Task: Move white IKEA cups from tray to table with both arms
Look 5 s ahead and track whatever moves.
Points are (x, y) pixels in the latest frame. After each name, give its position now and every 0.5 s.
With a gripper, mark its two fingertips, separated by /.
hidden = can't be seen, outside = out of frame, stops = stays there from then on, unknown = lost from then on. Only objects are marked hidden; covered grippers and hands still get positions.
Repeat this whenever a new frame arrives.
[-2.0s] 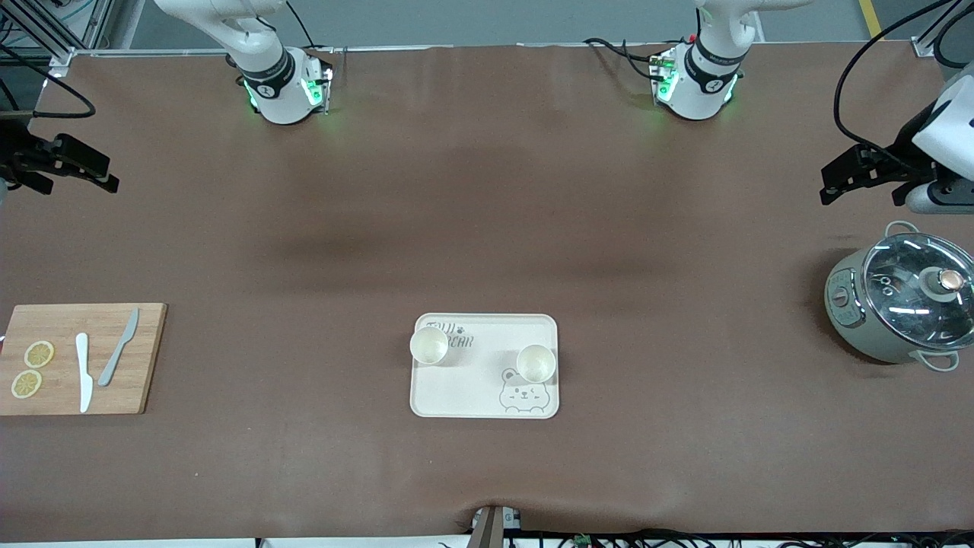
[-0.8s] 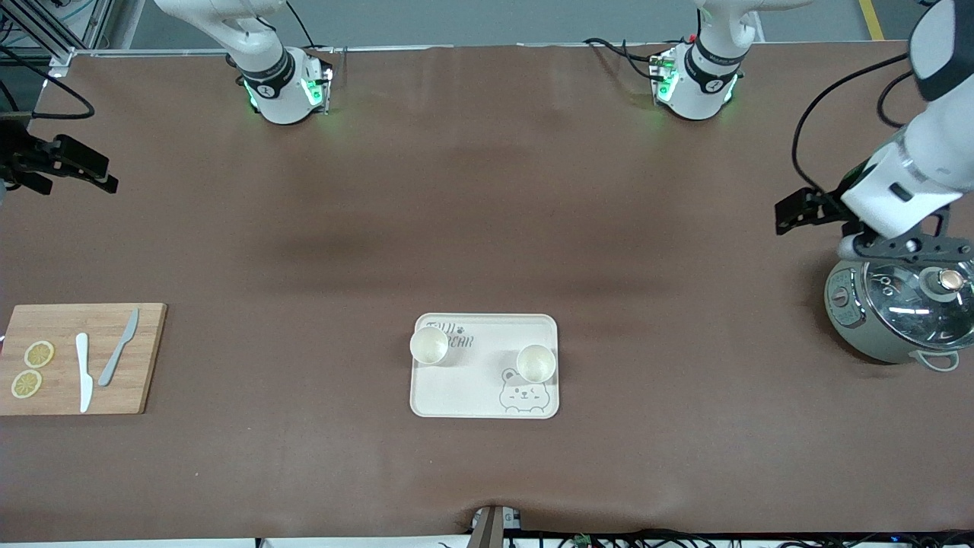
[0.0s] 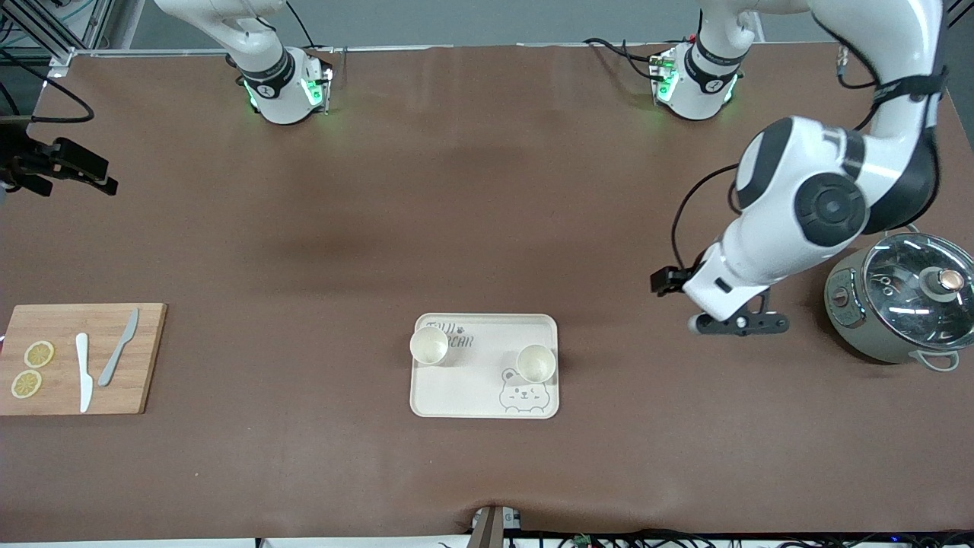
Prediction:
white cup: (536, 364) (536, 364) (536, 364) (536, 364) (536, 364) (540, 362) (579, 367) (648, 345) (699, 318) (712, 298) (703, 294)
robot's left gripper: (660, 292)/(712, 292) (599, 332)/(646, 326) (552, 355)/(596, 349) (539, 367)/(576, 359) (542, 363)/(558, 360) (552, 366)/(553, 366) (591, 372)/(593, 372) (666, 349)/(668, 349) (720, 317)/(722, 316) (724, 297)/(726, 296) (712, 290)/(714, 289)
robot's right gripper: (53, 191)/(114, 189) (51, 191)/(111, 189) (51, 191)/(111, 189) (51, 191)/(111, 189) (54, 194)/(114, 193) (77, 210)/(133, 209) (94, 224)/(148, 223) (141, 250)/(188, 249) (196, 300)/(241, 296) (258, 336)/(299, 336) (329, 343)/(370, 351)

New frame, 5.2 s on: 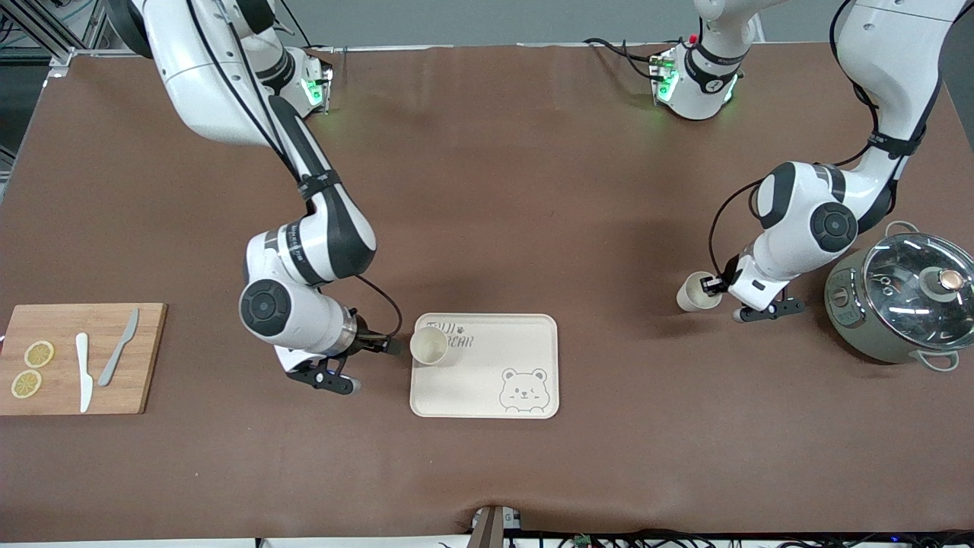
white cup: (699, 292) (699, 302) (699, 312) stops
white cup: (429, 346) (429, 346) (429, 346) (427, 346) (423, 346) (381, 339) (303, 306) (263, 272) (237, 267) (224, 266) (222, 266)
robot's left gripper: (710, 293)/(711, 293) (714, 306)/(716, 305) (709, 320)/(712, 319) (711, 333)/(741, 327) (732, 327)/(775, 318) (744, 317)/(791, 308) (768, 305)/(818, 295) (805, 290)/(863, 280) (827, 253)/(893, 245) (843, 216)/(916, 210) (835, 189)/(906, 184)
robot's right gripper: (355, 338)/(395, 348) (374, 339)/(411, 351) (392, 334)/(422, 345) (404, 335)/(419, 341) (417, 341)/(418, 341) (370, 337)/(371, 337) (283, 300)/(283, 300) (223, 268)/(224, 268) (191, 270)/(192, 270) (203, 270)/(204, 269) (197, 270)/(209, 267)

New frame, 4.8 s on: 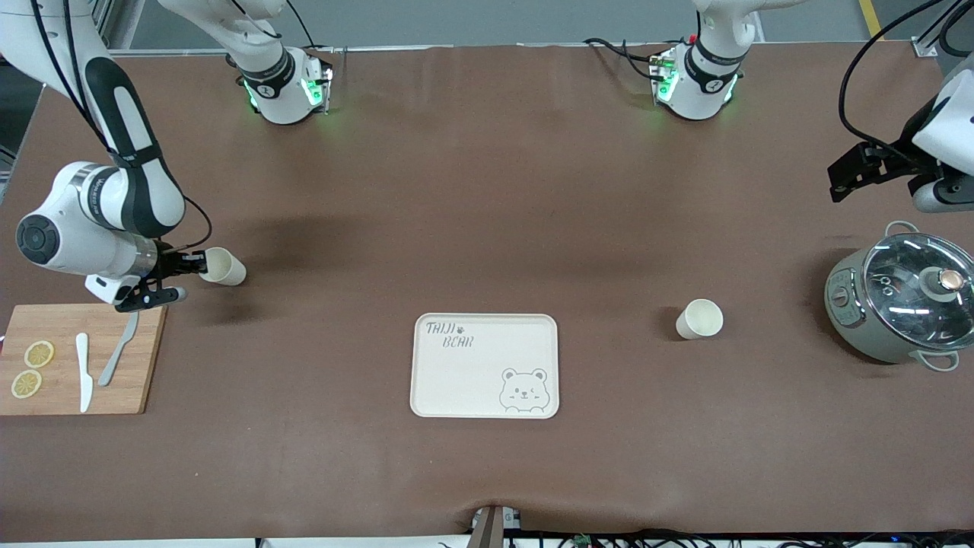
robot's left gripper: (836, 196)/(907, 191) (832, 181)/(902, 176) stops
robot's right gripper: (202, 269)/(204, 269) (190, 266)/(219, 258) (144, 271)/(184, 259) (32, 285)/(95, 264) (34, 211)/(97, 212) (52, 184)/(112, 186) (35, 184)/(99, 187) stops

